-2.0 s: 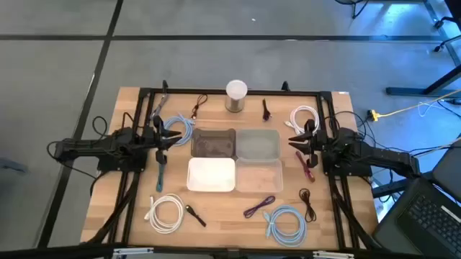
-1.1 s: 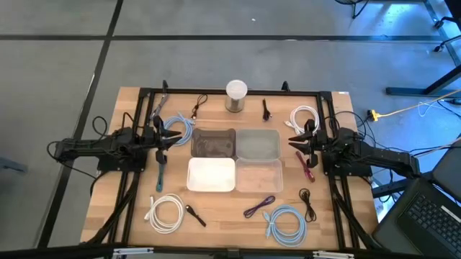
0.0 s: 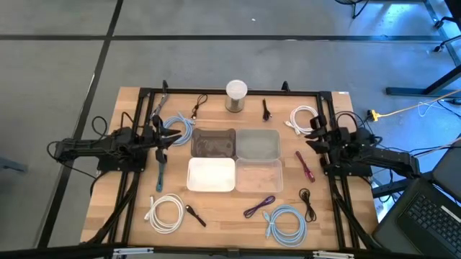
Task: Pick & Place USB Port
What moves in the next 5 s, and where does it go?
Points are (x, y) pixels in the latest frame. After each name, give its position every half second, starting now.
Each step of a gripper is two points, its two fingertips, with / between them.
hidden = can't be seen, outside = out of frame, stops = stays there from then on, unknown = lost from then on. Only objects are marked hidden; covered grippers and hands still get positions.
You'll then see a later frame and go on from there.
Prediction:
coiled white cable: (303, 120) (303, 120) (303, 120) (303, 120) (303, 120) (303, 120) (303, 120) (303, 120) (303, 120) (303, 118) (301, 101)
robot's left gripper: (182, 132)/(182, 136) (176, 123)/(177, 126) (177, 127)/(177, 129) (184, 122)/(185, 126) (189, 114)/(190, 117) (190, 117)/(191, 120) stops
robot's right gripper: (306, 141)/(305, 137) (317, 136)/(315, 131) (294, 133)/(294, 129) (282, 127)/(283, 123) (300, 115)/(303, 113) (301, 118)/(304, 116) (300, 118)/(304, 116) (295, 129)/(300, 125) (294, 130)/(299, 126) (295, 128)/(297, 126) (294, 118)/(295, 116)

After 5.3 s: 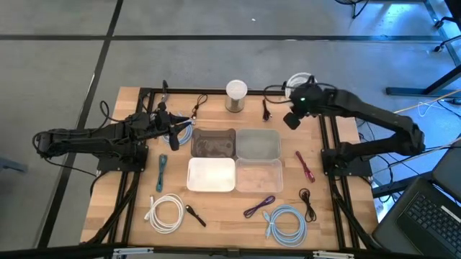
coiled white cable: (300, 88) (278, 98) (267, 115) (262, 126) (260, 134) (258, 138) (260, 143) stops
robot's right gripper: (291, 107)/(293, 105) (278, 120)/(278, 117) (263, 137)/(264, 135) (257, 145)/(258, 142) (255, 152)/(256, 150) (255, 156)/(256, 154) (253, 160)/(256, 153) (253, 157)/(258, 147) (264, 172)/(265, 167) (259, 178)/(259, 178) (252, 175)/(252, 175)

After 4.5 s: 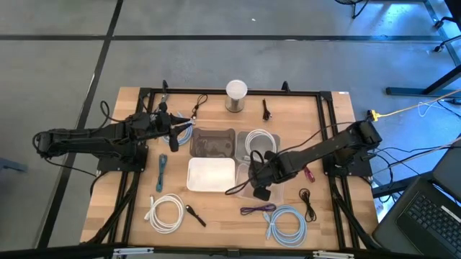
robot's left gripper: (191, 120)/(192, 124) (191, 121)/(192, 124) (191, 121)/(192, 124) (191, 120)/(192, 124) (191, 120)/(192, 124) (191, 121)/(192, 124) (185, 110)/(187, 113) (164, 101)/(167, 103) (162, 104)/(167, 107) (159, 102)/(166, 105) (158, 106)/(164, 109)
robot's right gripper: (259, 178)/(259, 178) (252, 175)/(252, 175) (244, 167)/(244, 167) (240, 167)/(240, 167) (240, 166)/(240, 166) (263, 148)/(263, 148) (298, 121)/(298, 121) (308, 108)/(309, 108) (309, 103)/(312, 101) stops

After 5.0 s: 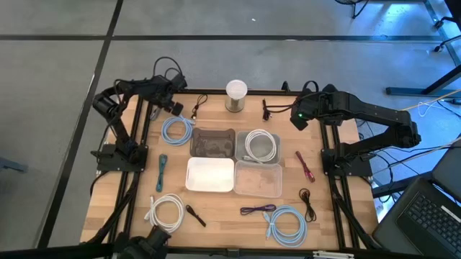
bundled grey cable: (159, 106) (159, 106) (159, 106) (160, 106) (161, 106) (162, 106) (163, 106) (164, 99) (184, 104) (200, 125) (203, 152)
robot's left gripper: (158, 106)/(164, 109) (158, 108)/(163, 111) (163, 109)/(168, 111) (161, 108)/(166, 111) (161, 102)/(165, 104) (164, 104)/(168, 106) (161, 104)/(164, 107) (165, 102)/(165, 102) (193, 98)/(193, 98) (205, 141)/(205, 141) (208, 157)/(208, 157)
robot's right gripper: (307, 104)/(309, 102) (304, 106)/(306, 104) (298, 115)/(300, 113) (296, 121)/(297, 118) (296, 119)/(298, 116) (296, 120)/(297, 117) (296, 120)/(297, 117) (296, 120)/(298, 118) (296, 118)/(298, 116) stops

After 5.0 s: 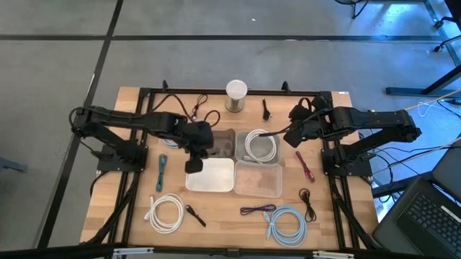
bundled grey cable: (203, 152) (210, 170) stops
robot's left gripper: (208, 157)/(208, 157) (211, 172)/(211, 172) (212, 170)/(212, 170) (213, 168)/(212, 171) (214, 162)/(214, 169) (200, 138)/(202, 145) (177, 109)/(182, 113) (190, 99)/(195, 101) (192, 108)/(199, 112) (193, 106)/(200, 109) (196, 107)/(197, 107)

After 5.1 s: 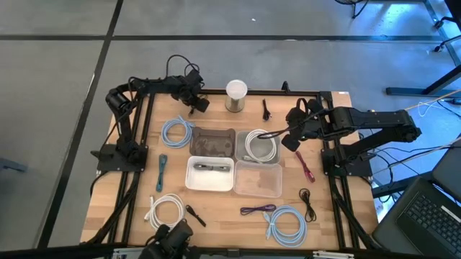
thin black USB cable: (198, 104) (203, 90) (217, 126) (218, 135) (217, 137) stops
robot's left gripper: (197, 106)/(198, 107) (205, 95)/(205, 95) (216, 129)/(216, 130) (216, 136)/(216, 137) (216, 137)/(216, 138) (213, 140)/(213, 141) (218, 134)/(218, 139) (216, 133)/(216, 142) (218, 134)/(217, 144) (216, 126)/(217, 136) (212, 133)/(213, 144)

